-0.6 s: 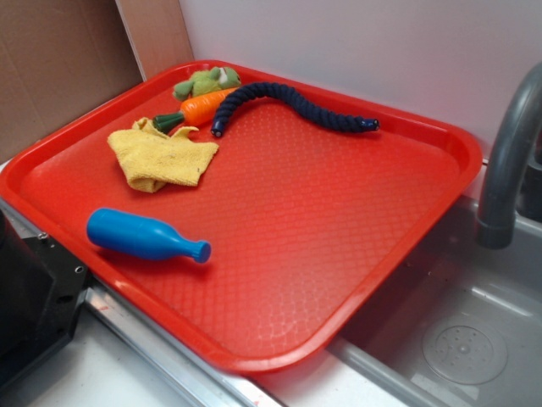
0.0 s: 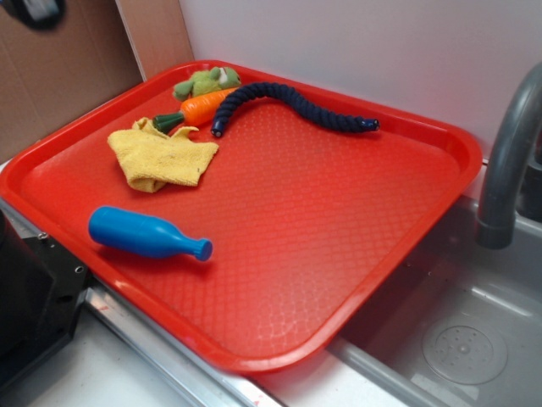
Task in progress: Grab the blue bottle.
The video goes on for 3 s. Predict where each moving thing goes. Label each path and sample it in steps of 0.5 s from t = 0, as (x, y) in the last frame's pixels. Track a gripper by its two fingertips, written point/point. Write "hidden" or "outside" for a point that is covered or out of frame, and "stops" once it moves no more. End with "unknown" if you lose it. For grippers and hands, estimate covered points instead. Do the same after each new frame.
blue plastic bottle: (144, 234) (144, 234) (144, 232) (143, 228) (134, 211) (106, 150) (75, 52)
robot's right gripper: (23, 8)/(57, 28) (113, 106)/(118, 147) (120, 130)/(123, 176) (161, 200)/(159, 248) (183, 220)/(180, 261) (151, 148)/(156, 177) outside/(118, 12)

